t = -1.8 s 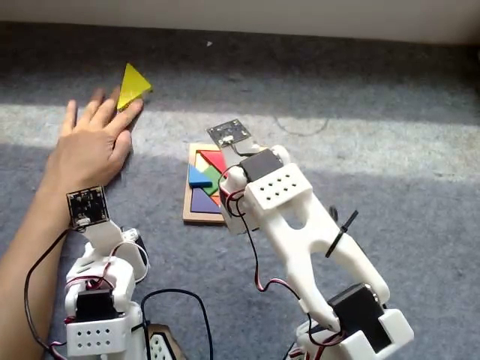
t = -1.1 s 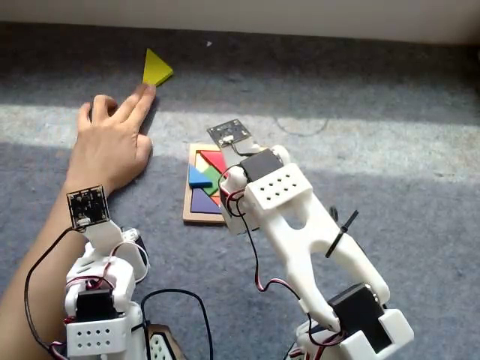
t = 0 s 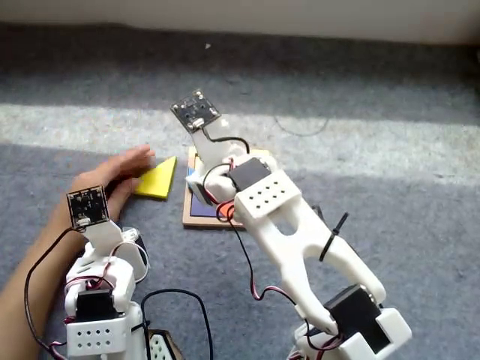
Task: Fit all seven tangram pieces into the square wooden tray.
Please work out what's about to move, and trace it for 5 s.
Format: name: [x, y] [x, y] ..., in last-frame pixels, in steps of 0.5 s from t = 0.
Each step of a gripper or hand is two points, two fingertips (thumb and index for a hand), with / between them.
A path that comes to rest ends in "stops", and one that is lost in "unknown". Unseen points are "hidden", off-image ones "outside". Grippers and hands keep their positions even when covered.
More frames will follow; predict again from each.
small blue triangle: [197, 181] [197, 181] [197, 180] [197, 179] [205, 173] [212, 173] [213, 172] [209, 171] [205, 171] [202, 171] [196, 173]
right gripper: [206, 177]/[218, 169] [217, 177]/[232, 169] [206, 179]/[221, 171] [194, 181]/[210, 172] [201, 176]/[217, 167] [215, 173]/[230, 165] [227, 179]/[241, 173] [220, 176]/[234, 170] [216, 174]/[230, 167] [220, 174]/[234, 168] [216, 173]/[230, 166]
human hand: [136, 182]/[153, 160] [49, 274]/[51, 233] outside outside outside outside outside outside outside outside outside

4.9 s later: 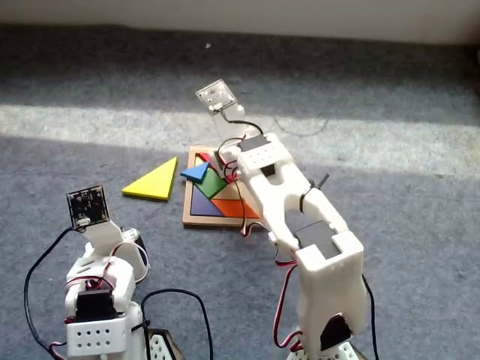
small blue triangle: [197, 173] [192, 172] [187, 170] [182, 169] [182, 169] hidden hidden hidden hidden hidden hidden
right gripper: [218, 172]/[232, 165] [208, 177]/[222, 169] [198, 182]/[212, 172] [197, 181]/[212, 171] [198, 172]/[214, 164] [174, 172]/[195, 165] [178, 171]/[196, 164] [181, 170]/[197, 164] [187, 169]/[201, 163] [196, 168]/[209, 162] [202, 170]/[214, 163]

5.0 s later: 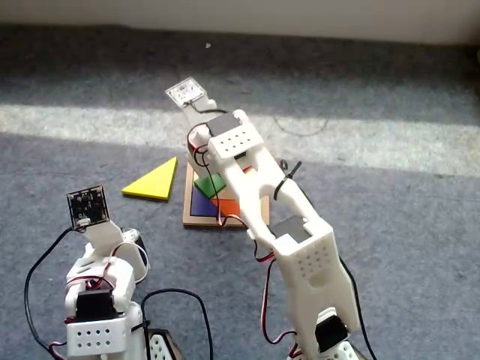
right gripper: [202, 170]/[215, 164] [201, 171]/[213, 165] [195, 173]/[208, 165] [194, 172]/[207, 165] [193, 173]/[205, 166] [189, 175]/[200, 167] [195, 173]/[206, 165] [202, 169]/[213, 162] [193, 182]/[203, 175] [192, 185]/[201, 178] [187, 175]/[197, 169]

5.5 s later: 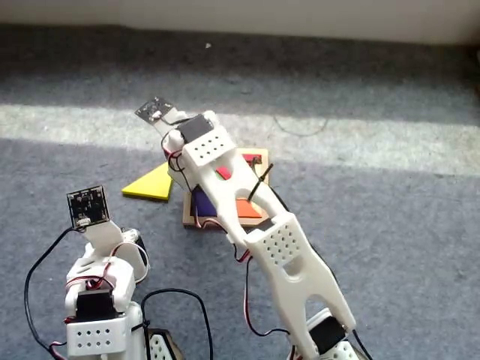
left gripper: [135, 233]/[127, 229] [135, 233]/[127, 229] [141, 233]/[133, 229] [144, 232]/[136, 228] [121, 220]/[113, 216] [92, 216]/[84, 212] [95, 207]/[86, 201] [141, 208]/[117, 189] [168, 203]/[138, 180] [170, 195]/[143, 174] [169, 194]/[144, 174]
right gripper: [192, 184]/[202, 177] [196, 155]/[206, 149] [227, 145]/[237, 140] [282, 170]/[293, 167] [330, 210]/[341, 208] [331, 236]/[341, 234] [328, 254]/[338, 253] [320, 249]/[330, 248] stops

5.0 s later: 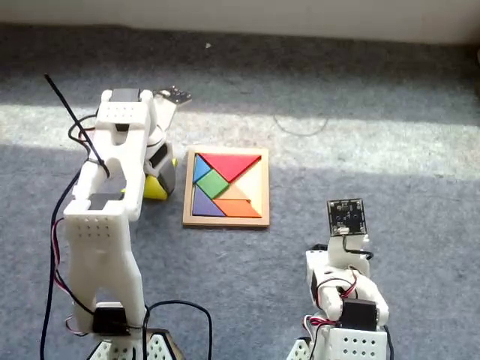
large yellow triangle: [155, 183] [153, 187] [153, 187] [150, 191] [147, 195] [143, 199] [133, 208] [129, 211] stops
left gripper: [169, 194]/[144, 174] [166, 195]/[139, 173] [165, 208]/[138, 183] [164, 209]/[139, 185] [164, 206]/[139, 186] [163, 204]/[140, 187] [155, 193]/[142, 185] [144, 183]/[136, 177] [129, 206]/[117, 196] [138, 228]/[110, 203] [141, 235]/[107, 205]

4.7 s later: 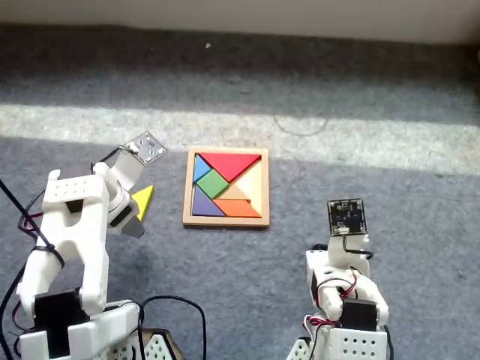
large yellow triangle: [129, 211] [129, 211] [129, 211] [126, 208] [123, 202] [122, 200] [122, 200] [122, 200] [121, 201] [124, 199] [135, 197]
left gripper: [141, 236]/[107, 205] [141, 234]/[107, 206] [141, 233]/[109, 207] [140, 231]/[112, 207] [139, 221]/[112, 201] [136, 217]/[107, 195] [133, 214]/[101, 188] [136, 214]/[105, 187] [140, 220]/[110, 192] [141, 214]/[115, 190] [147, 204]/[124, 185]

